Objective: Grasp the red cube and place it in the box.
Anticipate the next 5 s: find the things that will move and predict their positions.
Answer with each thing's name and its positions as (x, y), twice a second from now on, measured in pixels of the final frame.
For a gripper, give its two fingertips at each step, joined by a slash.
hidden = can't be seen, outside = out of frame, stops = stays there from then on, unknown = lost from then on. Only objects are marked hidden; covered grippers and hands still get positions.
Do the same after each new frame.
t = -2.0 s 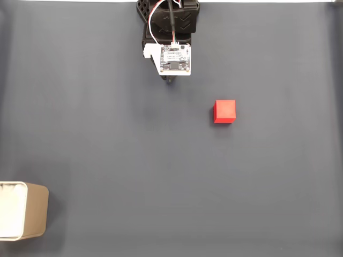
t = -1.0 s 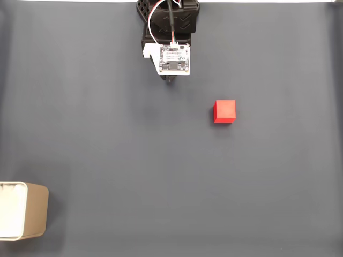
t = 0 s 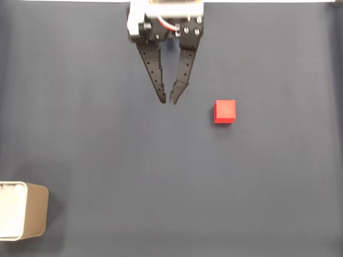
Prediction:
black robot gripper: (163, 103)/(174, 104) (175, 99)/(185, 100) (195, 105)/(207, 104) (213, 111)/(238, 101) (217, 108)/(249, 86) (216, 108)/(248, 84) (214, 110)/(247, 86) (214, 113)/(247, 88) (213, 115)/(247, 91) (213, 116)/(247, 93) (218, 117)/(251, 93)

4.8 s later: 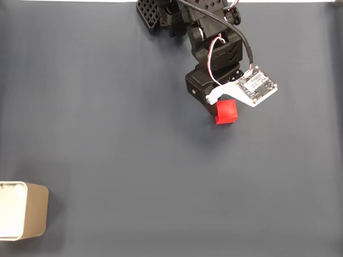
red cube: (226, 112) (232, 111) (236, 111) (237, 111) (237, 111) (236, 111) (227, 117) (216, 124) (203, 134) (184, 157) (163, 180)
black robot gripper: (216, 116)/(249, 93) (222, 118)/(254, 93) (227, 119)/(258, 93) (227, 119)/(255, 96) (226, 118)/(248, 101) (226, 118)/(243, 104) (216, 122)/(235, 109) (204, 127)/(226, 116) (191, 135)/(214, 126) (171, 156)/(197, 153) (149, 176)/(178, 179)

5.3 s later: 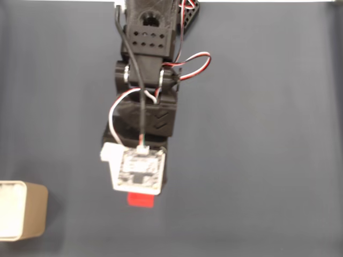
red cube: (141, 193) (107, 209) (70, 214) (38, 217) (16, 215) (9, 210) (3, 205) (0, 203) hidden hidden (9, 213)
black robot gripper: (128, 188)/(158, 193) (93, 204)/(124, 214) (57, 207)/(88, 222) (26, 207)/(57, 226) (5, 204)/(32, 227) (3, 201)/(20, 225) (1, 198)/(8, 222) (0, 198)/(1, 222) (0, 199)/(0, 223) (0, 199)/(22, 232) (0, 198)/(38, 236)

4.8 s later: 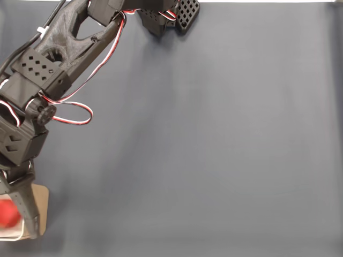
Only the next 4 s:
black robot gripper: (0, 198)/(35, 238) (0, 197)/(42, 235) (0, 197)/(41, 235) (36, 180)/(66, 210) (95, 154)/(114, 170) (154, 129)/(161, 131) (166, 92)/(170, 92) (168, 82)/(171, 82) (168, 82)/(171, 82)

